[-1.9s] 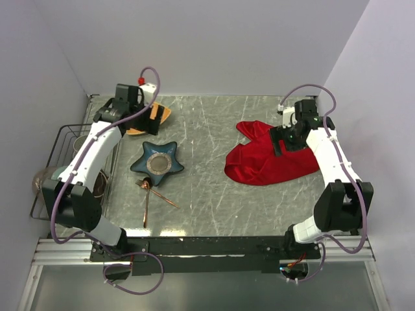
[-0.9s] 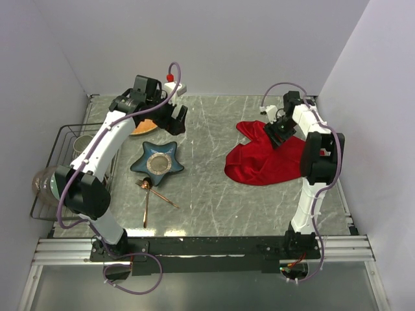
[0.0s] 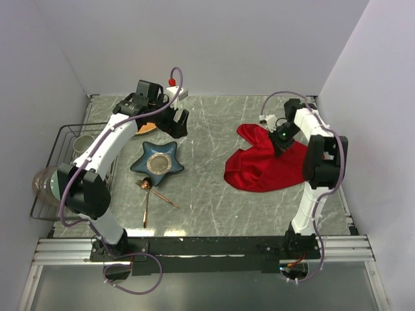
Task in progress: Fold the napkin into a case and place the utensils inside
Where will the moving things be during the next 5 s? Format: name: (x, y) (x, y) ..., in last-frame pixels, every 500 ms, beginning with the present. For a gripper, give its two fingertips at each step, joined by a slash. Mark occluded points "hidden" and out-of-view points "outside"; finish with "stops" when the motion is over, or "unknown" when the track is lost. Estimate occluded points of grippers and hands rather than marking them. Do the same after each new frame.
red cloth napkin: (269, 163) (277, 162) (277, 162) (276, 163) (267, 164) (261, 165) stops
robot's left gripper: (172, 123)/(187, 134) (218, 143)/(229, 154) (235, 149)/(246, 159) (243, 154)/(243, 154) (211, 162)/(211, 162) (192, 164)/(201, 164) (194, 156)/(203, 158) (192, 140)/(200, 145) (201, 154)/(204, 167) (217, 161)/(218, 176) (214, 165)/(217, 178)
robot's right gripper: (277, 157)/(277, 157) (284, 159)/(284, 159) (281, 162)/(281, 162) (281, 158)/(281, 158) (273, 158)/(278, 156) (261, 166)/(268, 163) (258, 161)/(266, 157) (262, 162)/(262, 162) (273, 166)/(273, 166) (283, 179)/(283, 179) (285, 180)/(285, 180)

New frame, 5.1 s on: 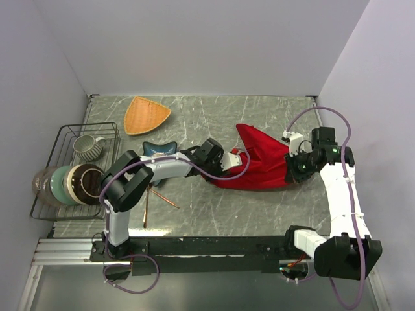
red cloth napkin: (258, 165) (261, 157) (263, 124) (260, 146) (252, 160) (251, 161) (247, 168) (246, 169) (245, 170) stops
robot's left gripper: (213, 165)/(216, 176) (209, 148)/(209, 148) (209, 83)/(209, 83) (196, 108)/(196, 108) (212, 86)/(212, 86) (209, 113)/(209, 113) (191, 131)/(196, 131) (199, 153)/(206, 158) (200, 156)/(202, 158) (191, 162)/(191, 162) (189, 159)/(196, 163)
robot's right gripper: (286, 180)/(286, 180) (292, 172)/(292, 172) (324, 101)/(324, 101) (340, 114)/(340, 114) (317, 106)/(317, 106) (299, 122)/(299, 122) (294, 170)/(294, 170) (292, 180)/(292, 180) (296, 178)/(296, 178) (303, 177)/(303, 177) (302, 165)/(302, 165)

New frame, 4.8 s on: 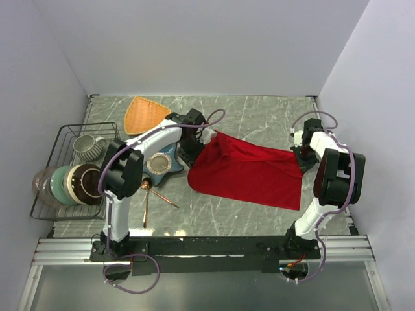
red cloth napkin: (246, 172) (246, 173) (246, 173) (248, 164) (251, 155) (256, 146) (265, 136) (262, 139) (252, 152) (248, 162) (245, 169)
robot's left gripper: (191, 167)/(192, 167) (201, 134)/(202, 148) (230, 153)/(219, 166) (224, 156)/(224, 156) (187, 120)/(187, 120) (187, 99)/(187, 99) (173, 84)/(173, 84) (177, 59)/(177, 59) (202, 85)/(202, 85) (203, 109)/(203, 109) (190, 142)/(197, 137)
robot's right gripper: (303, 172)/(303, 172) (300, 153)/(300, 153) (296, 160)/(296, 160) (297, 170)/(297, 170) (303, 144)/(303, 144) (329, 97)/(329, 97) (353, 103)/(353, 103) (355, 95)/(355, 95) (317, 119)/(317, 119) (309, 125)/(309, 125) (299, 165)/(299, 165)

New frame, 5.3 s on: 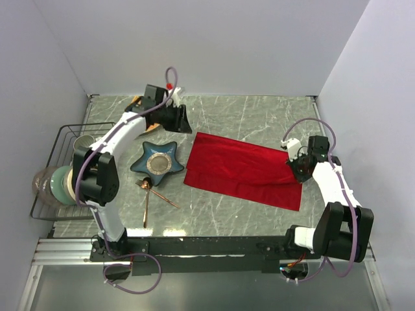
robot's left gripper: (185, 131)/(192, 132) (195, 161)/(194, 167) (194, 165)/(192, 172) (192, 169)/(190, 176) (192, 170)/(190, 178) (193, 169)/(191, 178) (191, 143)/(194, 153) (193, 143)/(196, 152) (191, 154)/(194, 163) stops
robot's right gripper: (296, 177)/(296, 177) (293, 182)/(293, 182) (295, 187)/(295, 187) (298, 192)/(298, 192) (298, 196)/(298, 196) (294, 204)/(301, 198) (301, 183)/(310, 183) (307, 184)/(310, 186) (302, 191)/(305, 193) (297, 190)/(300, 191) (302, 189)/(302, 189)

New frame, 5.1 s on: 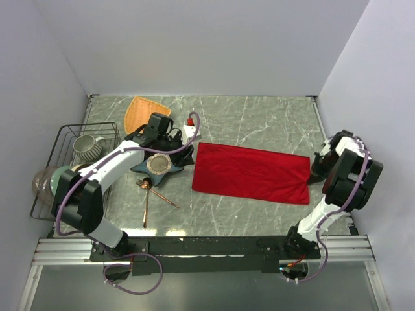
red cloth napkin: (252, 173) (252, 172) (240, 171) (235, 170) (231, 170) stops
robot's left gripper: (191, 154)/(194, 163) (189, 153)/(193, 164) (177, 135)/(188, 148) (169, 136)/(181, 147) (166, 137)/(179, 148) (164, 139)/(177, 149) (164, 139)/(177, 149) (164, 141)/(177, 151) (171, 131)/(184, 143) (178, 121)/(187, 129) (191, 176)/(201, 175)
robot's right gripper: (308, 183)/(308, 183) (293, 167)/(293, 167) (258, 158)/(258, 158) (230, 160)/(230, 160) (216, 165)/(216, 165) (209, 165)/(209, 165) (206, 166)/(206, 166) (203, 167)/(207, 169) (238, 148)/(243, 151) (243, 162)/(249, 163) (256, 174)/(264, 178)

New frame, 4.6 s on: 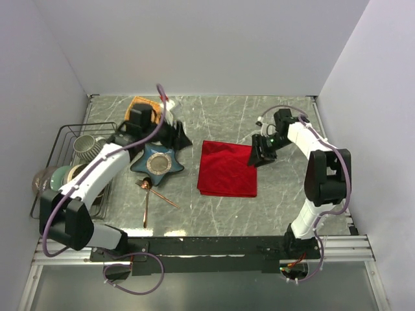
robot's left gripper: (184, 138)/(192, 144) (193, 179)/(202, 178) (195, 183)/(201, 181) (196, 183)/(200, 182) (198, 184)/(200, 184) (202, 186)/(202, 186) (204, 188)/(204, 188) (199, 189)/(206, 188) (193, 173)/(207, 172) (195, 87)/(209, 97) (221, 137)/(229, 128)
robot's right gripper: (247, 165)/(254, 166) (256, 177)/(265, 182) (254, 178)/(263, 184) (252, 179)/(262, 185) (252, 179)/(262, 185) (252, 179)/(262, 185) (251, 180)/(260, 186) (252, 184)/(256, 187) (256, 179)/(265, 187) (258, 108)/(271, 109) (231, 115)/(232, 128)

